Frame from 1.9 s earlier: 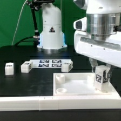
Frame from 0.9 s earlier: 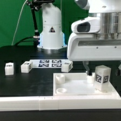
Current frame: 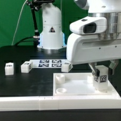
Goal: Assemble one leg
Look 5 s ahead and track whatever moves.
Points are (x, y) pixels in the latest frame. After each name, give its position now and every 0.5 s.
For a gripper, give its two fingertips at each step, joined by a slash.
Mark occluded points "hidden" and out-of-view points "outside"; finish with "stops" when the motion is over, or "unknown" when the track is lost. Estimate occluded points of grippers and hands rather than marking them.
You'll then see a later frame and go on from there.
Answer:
gripper: (98, 75)/(108, 74) (97, 75)/(107, 75) (95, 75)/(105, 77) (95, 75)/(102, 78) (92, 73)/(110, 78) (92, 75)/(116, 76) (93, 76)/(116, 74) (94, 77)/(113, 74) (99, 77)/(107, 75) (97, 76)/(108, 76) (97, 75)/(106, 77)

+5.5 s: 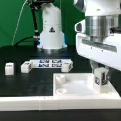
gripper: (98, 75)/(105, 78) (93, 74)/(113, 79) (90, 76)/(114, 77) (90, 78)/(112, 76) (94, 78)/(107, 76) (96, 77)/(106, 77) (97, 77)/(107, 79) (98, 76)/(106, 79) (94, 76)/(109, 80) (91, 77)/(115, 79) (91, 79)/(114, 78)

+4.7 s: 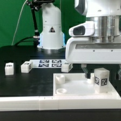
white table leg with markers: (102, 81) (102, 81) (101, 81) (102, 81) (101, 81) (101, 81) (101, 81) (101, 81) (101, 81) (100, 81) (98, 81)
white square tabletop: (81, 85) (81, 85) (80, 85) (81, 85) (81, 85) (81, 85) (81, 85) (81, 85) (81, 85) (80, 85) (78, 85)
gripper: (91, 78)/(115, 78) (91, 79)/(112, 77) (97, 79)/(106, 78) (97, 78)/(107, 79) (96, 77)/(105, 79) (94, 76)/(107, 81) (92, 77)/(114, 81) (88, 79)/(112, 79) (89, 79)/(111, 78) (95, 79)/(105, 78) (96, 78)/(107, 79)

